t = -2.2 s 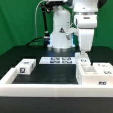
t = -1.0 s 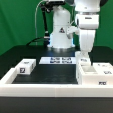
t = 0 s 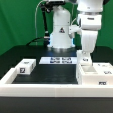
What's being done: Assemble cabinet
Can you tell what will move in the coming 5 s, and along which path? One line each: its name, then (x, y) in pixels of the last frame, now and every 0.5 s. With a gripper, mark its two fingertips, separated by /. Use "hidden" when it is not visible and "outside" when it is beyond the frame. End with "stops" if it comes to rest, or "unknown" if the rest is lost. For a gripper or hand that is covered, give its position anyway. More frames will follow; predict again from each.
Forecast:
white cabinet door: (84, 58) (85, 58) (84, 59) (84, 61) (84, 62) (84, 63) (85, 66) (88, 69) stops
gripper: (84, 54)/(84, 53) (85, 54)/(85, 54) (84, 55)/(84, 54) (83, 57)/(82, 56) (83, 58)/(83, 57) (82, 60)/(82, 59) (84, 62)/(84, 61) (88, 66)/(87, 65) (89, 68)/(86, 63) (90, 71)/(84, 61) (88, 65)/(84, 56)

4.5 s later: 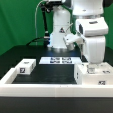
gripper: (90, 71)/(84, 61) (88, 65)/(84, 56) (86, 60)/(85, 52) (77, 61)/(88, 54) (75, 59)/(95, 55) (79, 60)/(100, 57) (83, 61)/(104, 58) (82, 63)/(102, 62) (81, 66)/(100, 65) (77, 72)/(96, 70) (78, 72)/(97, 70)

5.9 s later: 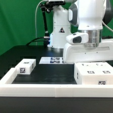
white cabinet door: (88, 69) (88, 69) (89, 68) (89, 66) (89, 65) (89, 64) (90, 63) (90, 63) (90, 63) (90, 63) (91, 63)
white cabinet body: (96, 74) (96, 74) (96, 73) (97, 71) (97, 70) (97, 69) (98, 68) (97, 67) (97, 66) (98, 65) (98, 65)
gripper: (80, 73)/(99, 72) (86, 73)/(92, 72) (89, 72)/(89, 72) (89, 69)/(89, 69) (90, 63)/(90, 63) (91, 61)/(91, 61) (92, 56)/(92, 56) (91, 54)/(91, 54) (92, 51)/(92, 51) (92, 47)/(92, 47) (93, 46)/(93, 46)

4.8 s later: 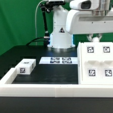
white cabinet door: (91, 63) (91, 64) (93, 68) (93, 70) stops
white cabinet body: (98, 65) (99, 65) (100, 66) stops
gripper: (93, 46)/(93, 46) (92, 45)/(92, 45) (95, 40)/(95, 40) (93, 42)/(100, 41) (86, 42)/(106, 41) (62, 46)/(82, 45) (50, 47)/(70, 46) (48, 47)/(68, 46) (22, 53)/(42, 51) (22, 53)/(42, 51) (16, 54)/(36, 54)

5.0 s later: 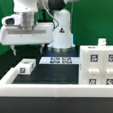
white cabinet top block: (26, 66) (26, 66) (26, 66) (26, 66) (26, 66) (29, 64) (32, 62) (44, 53) (55, 47) (65, 44) (81, 37)
gripper: (16, 54)/(36, 54) (14, 56)/(34, 55) (15, 59)/(34, 58) (16, 65)/(35, 65) (16, 65)/(34, 65) (19, 65)/(32, 65) (25, 60)/(38, 59) (37, 49)/(51, 48) (52, 43)/(67, 42) (54, 44)/(69, 44) (73, 34)/(89, 33)

